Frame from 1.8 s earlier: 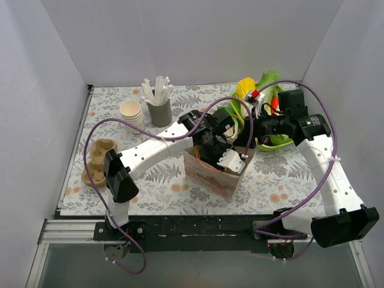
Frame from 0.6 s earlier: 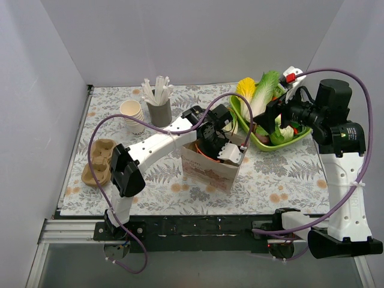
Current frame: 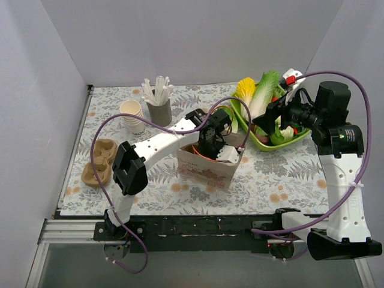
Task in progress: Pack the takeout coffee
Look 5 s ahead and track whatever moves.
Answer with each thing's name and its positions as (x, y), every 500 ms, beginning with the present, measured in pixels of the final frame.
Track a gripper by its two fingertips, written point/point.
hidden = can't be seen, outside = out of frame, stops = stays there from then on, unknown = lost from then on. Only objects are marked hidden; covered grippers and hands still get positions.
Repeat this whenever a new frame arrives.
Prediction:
paper bag with orange handles: (209, 161) (207, 161) (208, 161) (210, 160) (210, 157) (209, 155) (208, 155) (208, 155) (208, 152) (190, 164) (164, 184)
robot's left gripper: (207, 158)/(204, 165) (202, 161)/(200, 168) (200, 165)/(199, 172) (205, 158)/(202, 178) (214, 143)/(216, 165) (221, 110)/(228, 133) (180, 88)/(192, 108) (191, 116)/(197, 131) (200, 128)/(200, 130) (170, 146)/(171, 147) (149, 162)/(150, 163)
robot's right gripper: (253, 118)/(269, 104) (252, 122)/(267, 108) (252, 122)/(266, 108) (251, 122)/(266, 108) (248, 127)/(261, 114) (244, 124)/(255, 113) (235, 124)/(244, 112) (234, 121)/(242, 108) (236, 125)/(246, 112) (236, 127)/(245, 115) (225, 136)/(233, 124)

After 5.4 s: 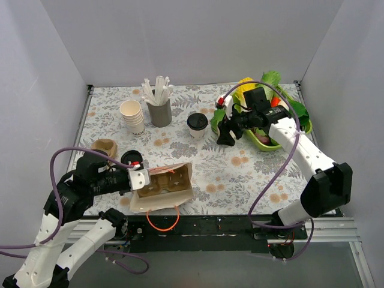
paper bag with orange handles: (163, 188) (163, 185) (160, 169) (159, 164) stops
white coffee cup with black lid: (197, 125) (197, 125) (197, 125) (197, 125) (197, 125) (197, 125) (197, 125) (197, 125) (197, 125) (197, 127) (207, 140)
robot's left gripper: (148, 175)/(148, 176) (149, 164)/(152, 171) (146, 126)/(164, 145) (147, 80)/(169, 94) (151, 78)/(172, 92) (150, 82)/(171, 95) (151, 84)/(172, 97) (151, 85)/(172, 98) (151, 86)/(172, 99) (152, 89)/(172, 103) (152, 96)/(171, 110)
robot's right gripper: (217, 142)/(222, 130) (207, 125)/(211, 109) (200, 126)/(205, 110) (192, 119)/(198, 104) (189, 122)/(194, 106) (192, 122)/(197, 105) (193, 125)/(198, 108) (193, 126)/(199, 110) (194, 129)/(199, 113) (194, 128)/(198, 114) (204, 137)/(208, 123)

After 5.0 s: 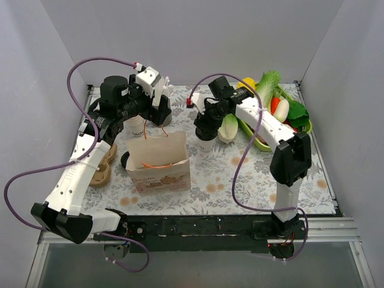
white coffee cup with black lid: (206, 138) (224, 168) (229, 176) (230, 177) (230, 177) (230, 177) (230, 177) (230, 177) stops
robot's left gripper: (152, 96)/(171, 110) (152, 98)/(172, 112) (153, 100)/(172, 115) (156, 102)/(174, 117) (155, 103)/(174, 118) (156, 103)/(174, 118) (156, 105)/(174, 120) stops
robot's right gripper: (204, 136)/(208, 122) (223, 167)/(225, 151) (228, 175)/(228, 158) (234, 181)/(232, 162) (233, 179)/(231, 160) (231, 176)/(229, 157) (231, 179)/(229, 160) (232, 182)/(228, 163) (233, 184)/(229, 164) stops

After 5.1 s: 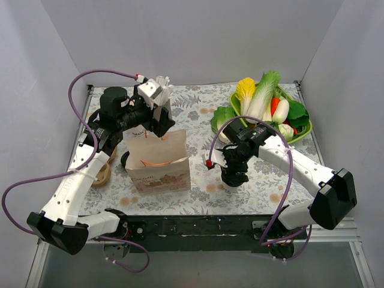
paper bag with orange handles: (159, 163) (156, 164) (145, 158) (145, 158) (145, 158) (150, 158) (170, 155) (184, 151) (184, 150) (187, 156) (192, 169)
white coffee cup with black lid: (232, 180) (232, 175) (228, 173) (226, 163) (215, 140) (212, 126) (201, 102) (197, 117) (197, 130) (191, 145) hidden
brown cardboard cup carrier: hidden (161, 174) hidden hidden hidden (152, 168) hidden hidden (188, 159) (188, 162) (191, 165)
robot's left gripper: (158, 106)/(175, 121) (132, 103)/(151, 117) (134, 103)/(151, 118) (110, 95)/(133, 111) (116, 133)/(133, 144) (137, 140)/(138, 141) (160, 134)/(160, 135) (173, 124)/(175, 127) (169, 115)/(176, 123) (162, 121)/(172, 132) (162, 112)/(175, 125)
robot's right gripper: (234, 183)/(229, 166) (234, 178)/(230, 160) (229, 176)/(226, 159) (226, 164)/(228, 148) (217, 141)/(221, 126) (215, 128)/(220, 111) (211, 110)/(216, 87) (209, 124)/(210, 100) (204, 131)/(203, 109) (204, 156)/(197, 135) (220, 174)/(210, 155)

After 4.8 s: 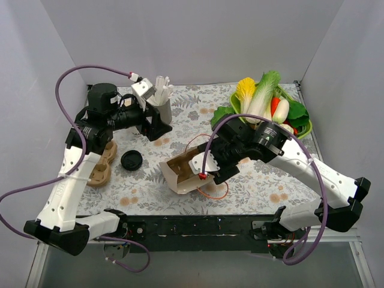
paper bag with orange handles: (192, 169) (192, 169) (192, 169) (193, 168) (193, 167) (194, 165) (194, 163) (194, 165) (194, 165) (193, 163) (193, 160)
robot's left gripper: (160, 113)/(172, 127) (165, 122)/(177, 132) (166, 128)/(179, 135) (166, 128)/(179, 135) (168, 131)/(180, 138) (169, 134)/(180, 141) (170, 135)/(181, 142) (170, 135)/(181, 143) (171, 138)/(181, 146) stops
robot's right gripper: (218, 172)/(208, 153) (215, 171)/(205, 154) (210, 169)/(198, 153) (210, 168)/(199, 152) (208, 166)/(197, 150) (208, 165)/(202, 146) (206, 167)/(201, 148) (211, 167)/(202, 150) (208, 165)/(199, 148) (207, 165)/(198, 148) (205, 164)/(196, 148)

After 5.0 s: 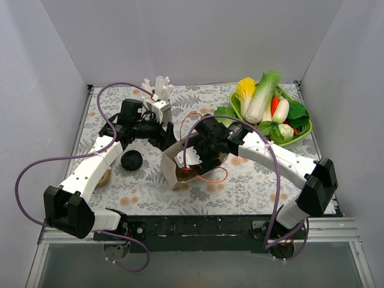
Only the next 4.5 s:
robot's left gripper: (170, 138)/(180, 146) (169, 137)/(180, 146) (162, 135)/(176, 142) (159, 133)/(174, 141) (160, 134)/(175, 141) (159, 135)/(174, 142) (157, 127)/(172, 136) stops
robot's right gripper: (205, 164)/(196, 148) (206, 163)/(195, 148) (207, 165)/(195, 151) (206, 165)/(195, 151) (208, 165)/(198, 150) (208, 166)/(199, 151) (209, 165)/(200, 149) (212, 166)/(204, 148) (210, 163)/(202, 143) (210, 160)/(202, 139)

